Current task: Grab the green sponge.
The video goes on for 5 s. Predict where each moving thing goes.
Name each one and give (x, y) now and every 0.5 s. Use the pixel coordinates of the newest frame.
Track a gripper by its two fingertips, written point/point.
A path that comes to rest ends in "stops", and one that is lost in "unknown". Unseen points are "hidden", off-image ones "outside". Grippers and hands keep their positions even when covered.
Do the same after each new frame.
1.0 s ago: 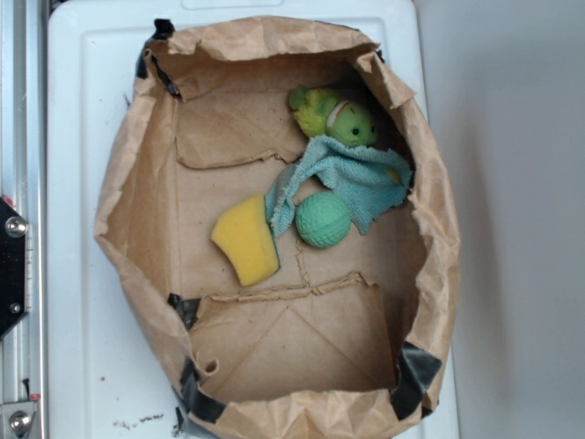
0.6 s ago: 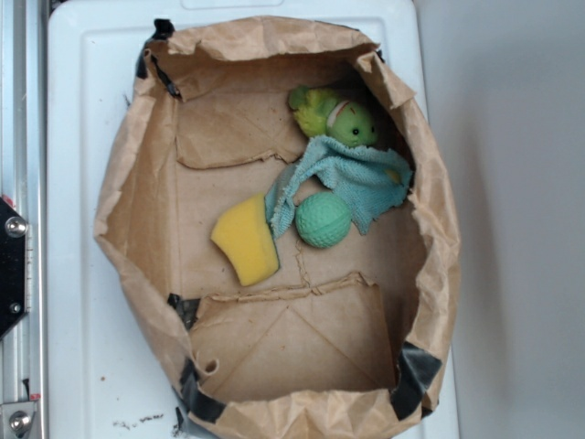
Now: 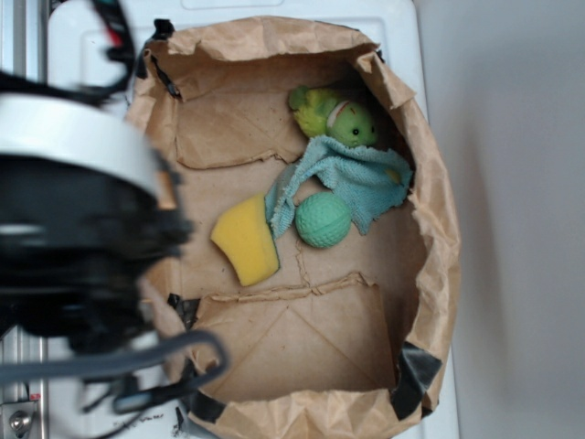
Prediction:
yellow and green sponge: (246, 240) hidden hidden hidden hidden hidden hidden hidden hidden (239, 252) (239, 252)
robot's right gripper: (150, 154)/(176, 277) (254, 164)/(305, 252) (253, 186)/(305, 261) (253, 186)/(305, 261) (263, 199)/(308, 271) (297, 196)/(340, 258) (307, 197)/(342, 243) (293, 201)/(320, 239) (290, 207)/(307, 228) (280, 187)/(300, 210) (258, 184)/(317, 229)

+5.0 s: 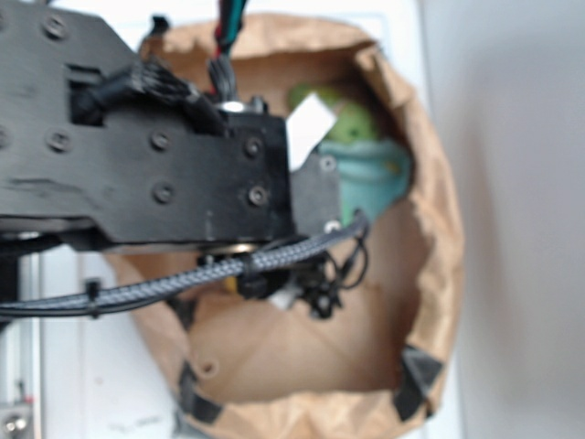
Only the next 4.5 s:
yellow and green sponge: (239, 252) (239, 252) (239, 252) hidden hidden (225, 247) hidden hidden hidden hidden
light blue cloth: (343, 180) (343, 180) (343, 180) (343, 180) (343, 180) (342, 181) (340, 185) (332, 189) (303, 195) (306, 197)
green rubber ball: (323, 219) hidden hidden hidden hidden (322, 222) (320, 224) (318, 226) (314, 229) (317, 235)
green plush toy: (333, 120) (333, 120) (333, 120) (333, 120) (333, 120) (333, 120) (332, 121) (331, 122) (327, 124) (323, 128)
robot's right gripper: (258, 184)/(317, 229) (271, 188)/(353, 223) (285, 182)/(361, 213) (247, 191)/(318, 229) (229, 172)/(302, 213) (222, 168)/(295, 209) (227, 195)/(296, 233) (234, 212)/(287, 241) (218, 206)/(261, 231) (219, 190)/(265, 218)

